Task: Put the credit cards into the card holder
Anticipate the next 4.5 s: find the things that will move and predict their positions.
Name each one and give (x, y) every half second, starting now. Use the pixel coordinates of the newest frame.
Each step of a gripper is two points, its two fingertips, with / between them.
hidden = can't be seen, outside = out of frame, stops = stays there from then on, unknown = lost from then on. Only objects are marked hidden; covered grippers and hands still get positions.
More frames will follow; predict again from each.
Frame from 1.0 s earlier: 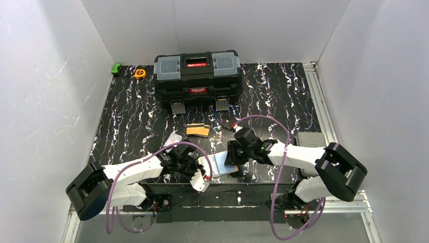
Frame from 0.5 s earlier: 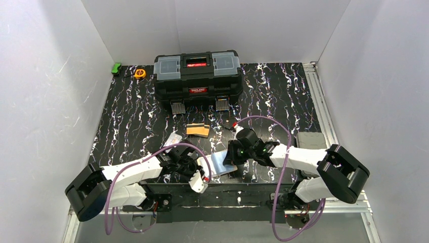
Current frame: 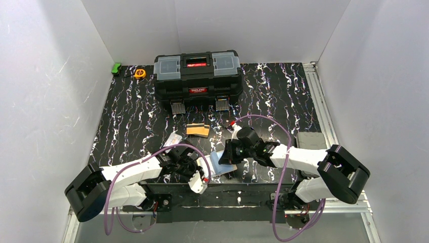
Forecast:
left gripper: (202, 173)/(200, 166) (202, 173)/(200, 166) (202, 173)/(199, 166) (201, 174)/(199, 167) (201, 174)/(198, 167) (197, 174)/(194, 167) (205, 159)/(201, 153) (217, 138)/(213, 134) (226, 123)/(222, 120) (227, 124)/(222, 120)
right gripper: (219, 164)/(220, 160) (216, 166)/(217, 162) (214, 166)/(215, 163) (211, 166)/(213, 163) (213, 163)/(214, 160) (231, 139)/(225, 133) (238, 132)/(231, 124) (240, 131)/(234, 123) stops

